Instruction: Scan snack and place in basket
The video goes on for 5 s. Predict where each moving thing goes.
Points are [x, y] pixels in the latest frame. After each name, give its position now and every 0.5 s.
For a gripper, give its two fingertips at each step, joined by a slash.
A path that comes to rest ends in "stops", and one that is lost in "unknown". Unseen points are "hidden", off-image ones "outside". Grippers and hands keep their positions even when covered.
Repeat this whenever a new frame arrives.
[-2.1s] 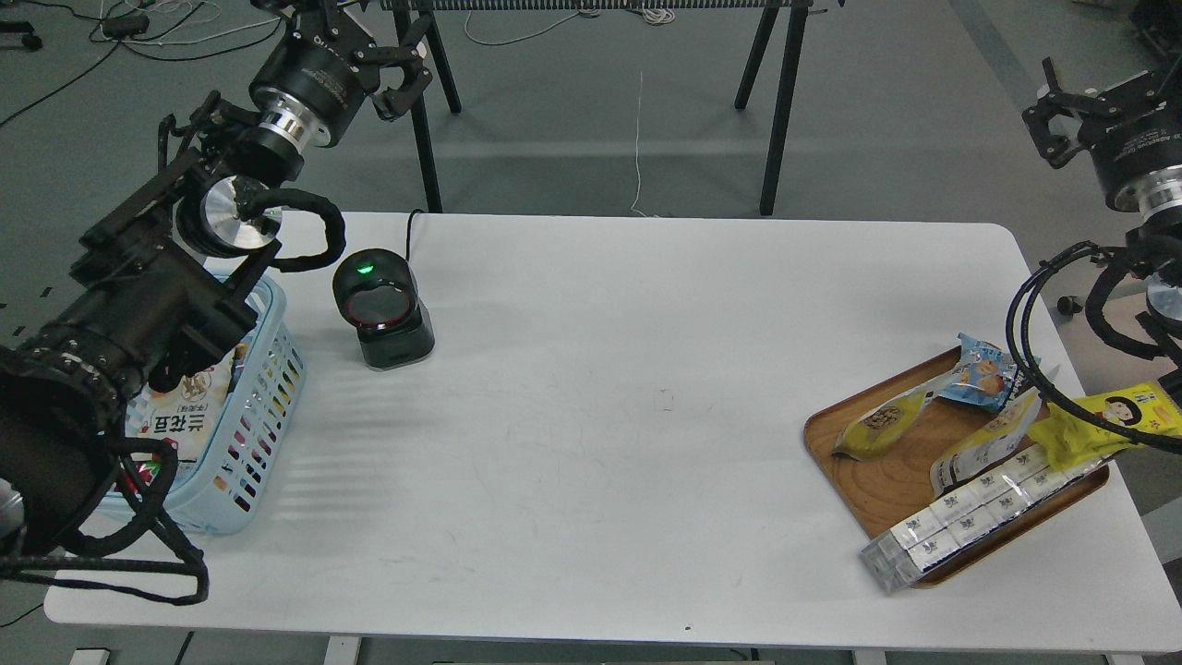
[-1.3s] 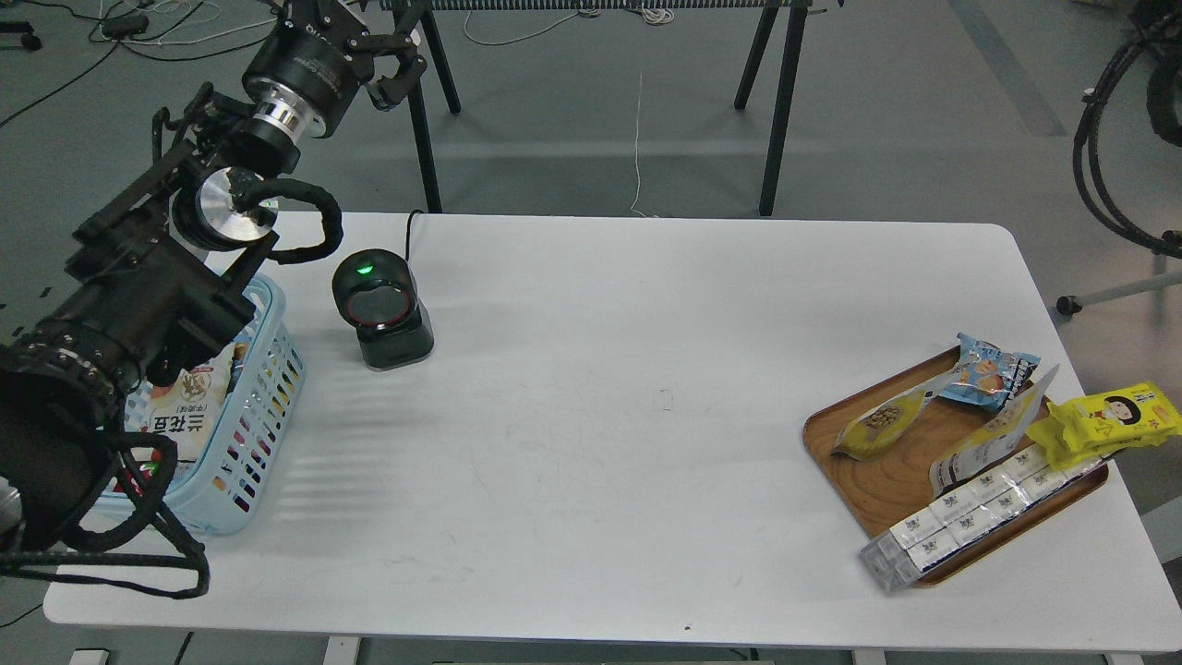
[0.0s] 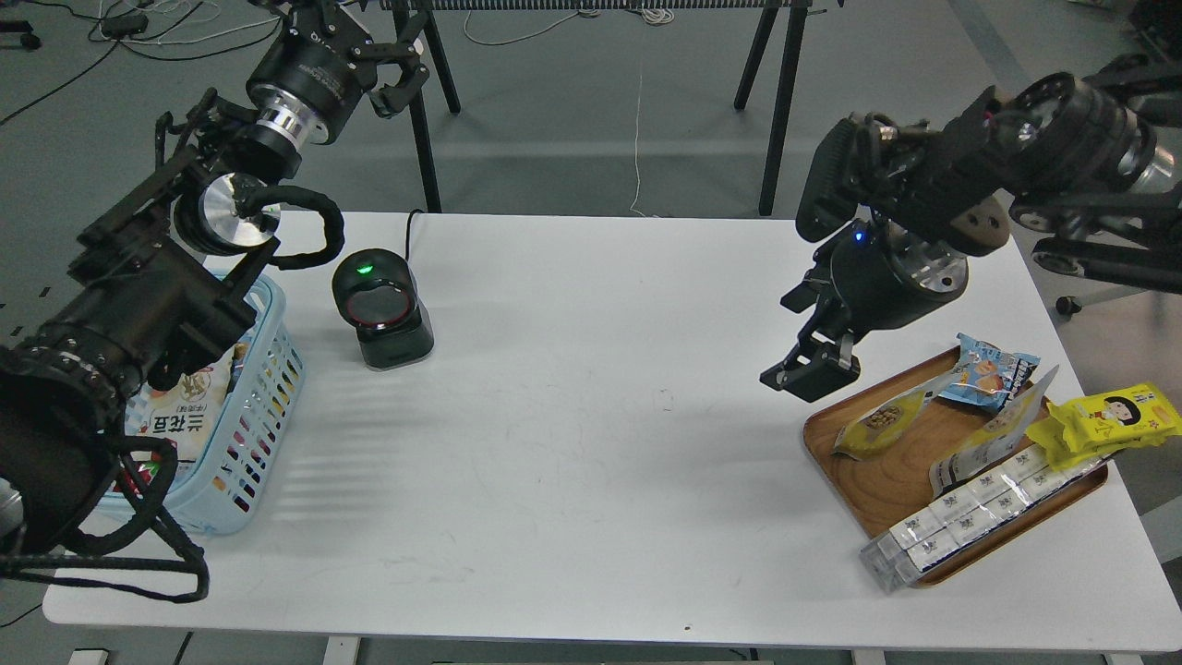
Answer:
yellow and white snack pouch: [892, 417] [892, 417] [892, 417] [864, 405] [812, 383] [759, 360] [684, 392] [621, 440] [601, 451] [602, 451] [613, 454]
robot's left gripper: outside/[435, 39] outside/[430, 48] outside/[434, 52] outside/[432, 65] outside/[431, 65] outside/[432, 66] outside/[433, 66] outside/[424, 72] outside/[425, 71] stops
robot's right gripper: [770, 394]/[789, 325] [915, 434]/[915, 363] [924, 421]/[927, 378] [927, 403]/[927, 402] [915, 386]/[915, 386] [811, 333]/[811, 333] [699, 395]/[699, 395] [656, 418]/[656, 418] [636, 425]/[636, 424] [632, 427]/[632, 422] [632, 422]/[633, 378]

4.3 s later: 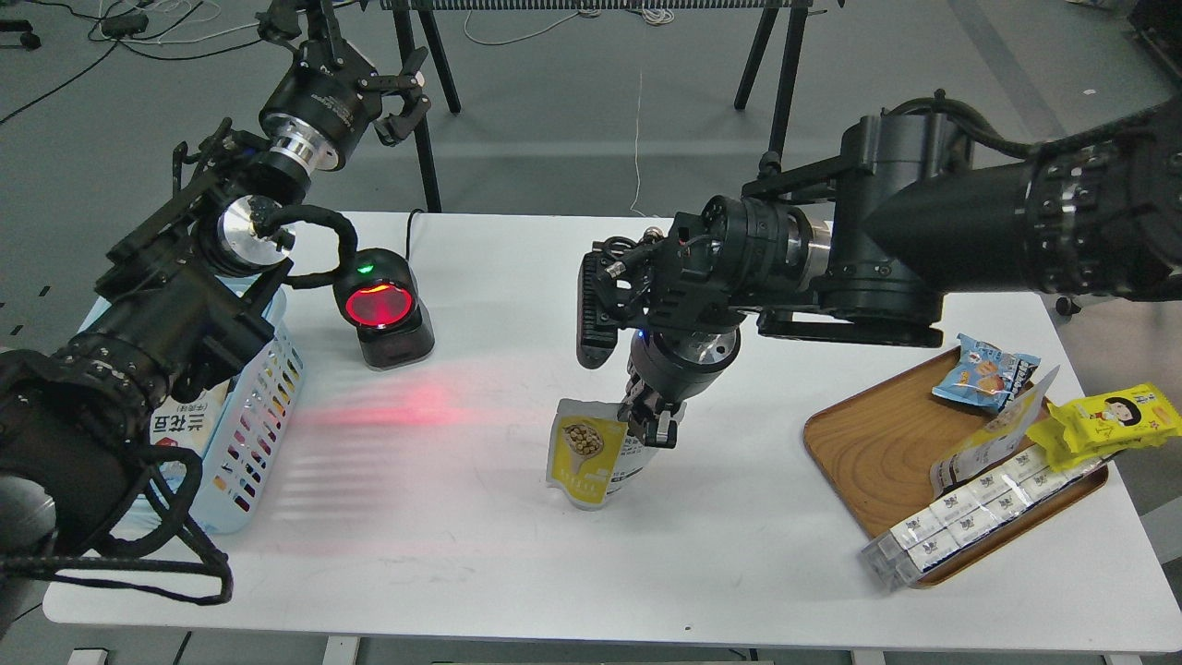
yellow and white snack pouch: [598, 451] [609, 453] [620, 455] stops
robot's left gripper: outside/[436, 72] outside/[436, 72] outside/[434, 64] outside/[442, 55] outside outside [601, 29]/[547, 58] [693, 288]/[656, 206] [684, 438]/[667, 359] [663, 451]/[654, 412] [631, 453]/[624, 424]
robot's right gripper: [632, 428]/[632, 425] [630, 429]/[630, 394] [618, 379]/[643, 307] [705, 146]/[761, 130] outside outside outside outside/[1012, 51] outside/[972, 4] outside outside

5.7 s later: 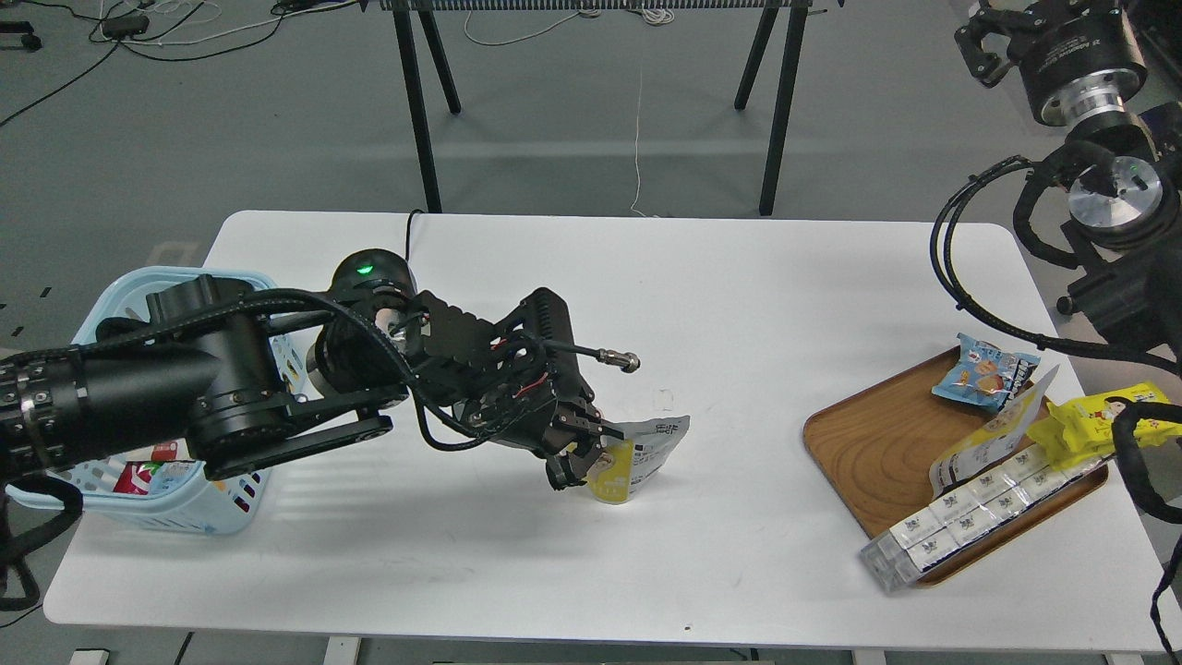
yellow and white snack pouch: [626, 456] [593, 437] [520, 403] [475, 384] [457, 374] [440, 364] [435, 350] [443, 355] [457, 354] [444, 345] [423, 335]
robot's left gripper: [608, 438]/[608, 437] [582, 419]/[582, 418] [480, 376]/[480, 376] [446, 356]/[445, 355] [423, 344]/[423, 343] [412, 340]/[411, 339] [408, 331]/[407, 330] [418, 332]/[418, 331] [433, 333]/[433, 332] [409, 318]/[408, 317] [398, 305]/[397, 304]
robot's right gripper: outside outside outside/[1023, 52] [1111, 36]/[1006, 84] [1105, 32]/[1001, 81] [1108, 29]/[1003, 78] stops

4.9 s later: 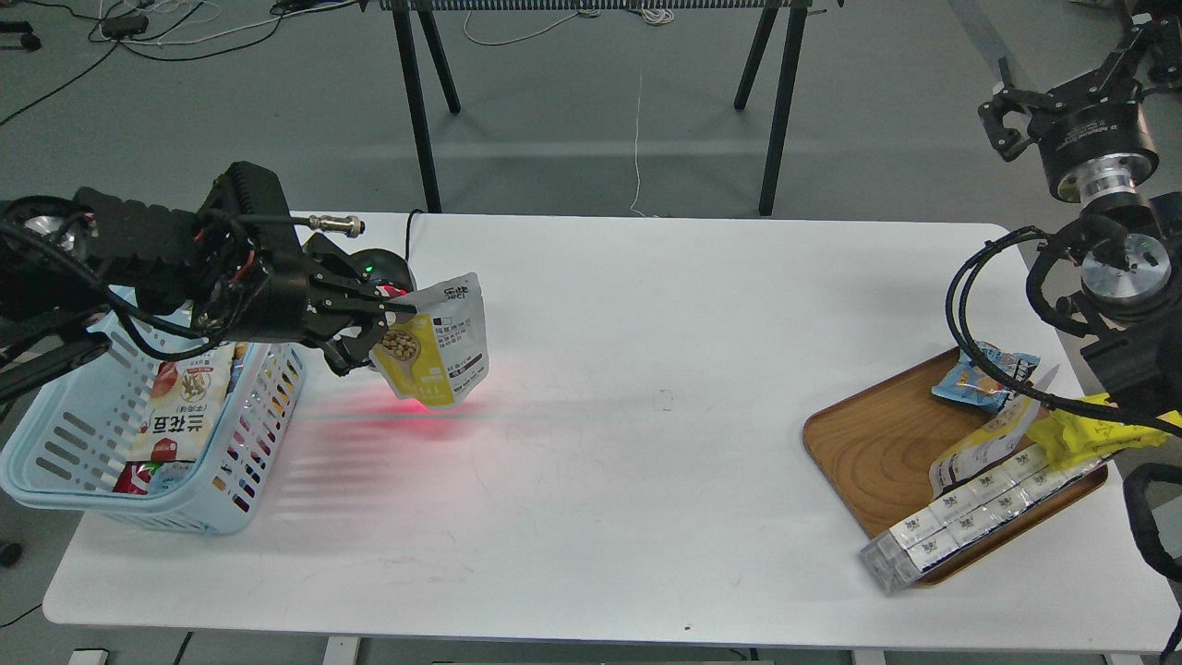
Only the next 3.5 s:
yellow and white snack pouch: [432, 342] [344, 277] [172, 279] [100, 326] [100, 467] stops
robot's left gripper: [401, 311]/[401, 309] [308, 251]/[307, 249] [94, 252]/[93, 250] [37, 306]/[34, 303] [46, 328]/[17, 290] [172, 132]/[115, 110] outside/[256, 10] outside

